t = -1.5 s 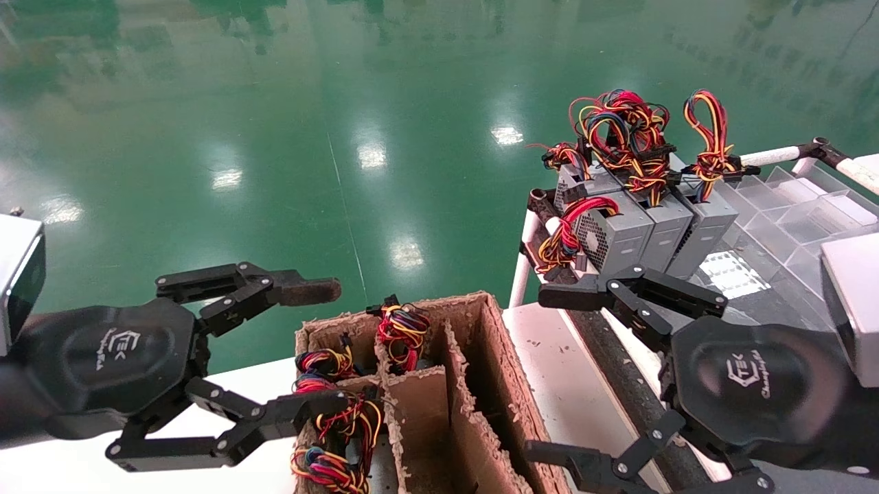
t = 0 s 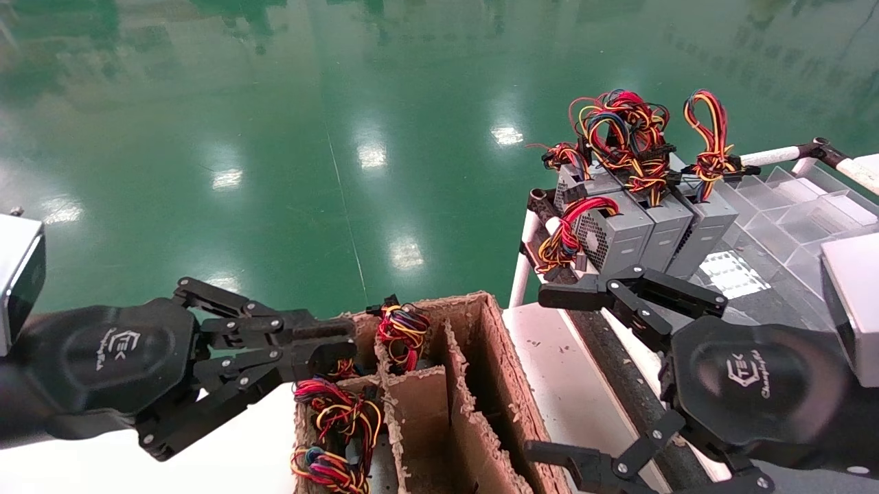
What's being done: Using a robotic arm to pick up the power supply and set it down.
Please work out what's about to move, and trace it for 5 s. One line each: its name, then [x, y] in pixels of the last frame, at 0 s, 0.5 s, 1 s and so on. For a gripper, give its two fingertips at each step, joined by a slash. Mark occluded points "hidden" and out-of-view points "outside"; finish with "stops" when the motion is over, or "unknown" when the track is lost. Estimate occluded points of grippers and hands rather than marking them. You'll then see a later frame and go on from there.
grey power supply with coloured cables: [405, 354] [405, 354] [405, 354] [405, 354] [405, 354] [405, 354] [412, 341] [448, 279] [628, 192] [727, 261] [662, 271]
robot's left gripper: [341, 293]/[340, 285] [339, 307]/[338, 272] [328, 338]/[327, 248] [315, 359]/[315, 235] stops
robot's right gripper: [530, 446]/[536, 330] [504, 403]/[520, 311] [452, 362]/[475, 301] [408, 363]/[427, 307] [404, 363]/[418, 319] [410, 357]/[417, 335] [413, 323]/[415, 317] [468, 189]/[471, 183] [656, 86]/[661, 81] [753, 157]/[758, 152] [690, 186]/[694, 182]

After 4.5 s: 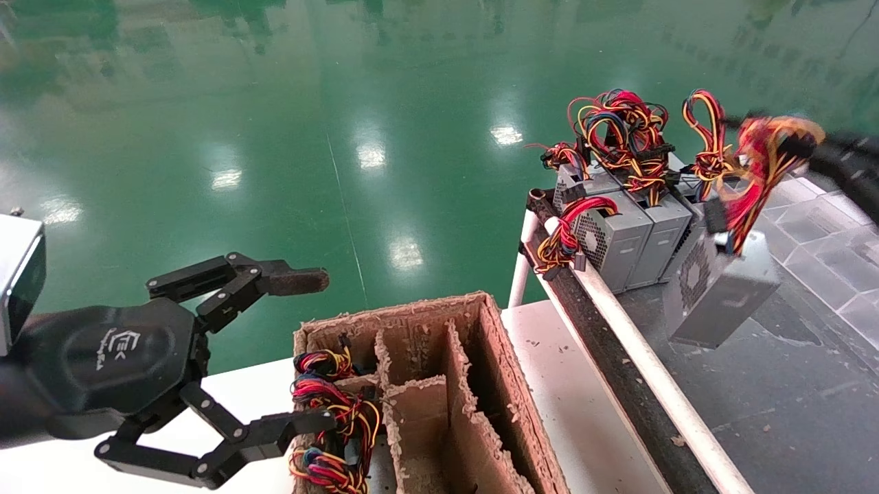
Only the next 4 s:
grey power supply with coloured cables: [727, 261] [662, 271] [646, 259] [642, 262] [634, 263] stops
robot's right gripper: [753, 157]/[758, 152] [690, 186]/[694, 182] [662, 176]/[665, 173] [660, 197]/[665, 192] [664, 219]/[675, 207] [666, 196]/[692, 164] [635, 226]/[666, 173] [598, 276]/[623, 208] [561, 354]/[576, 265]

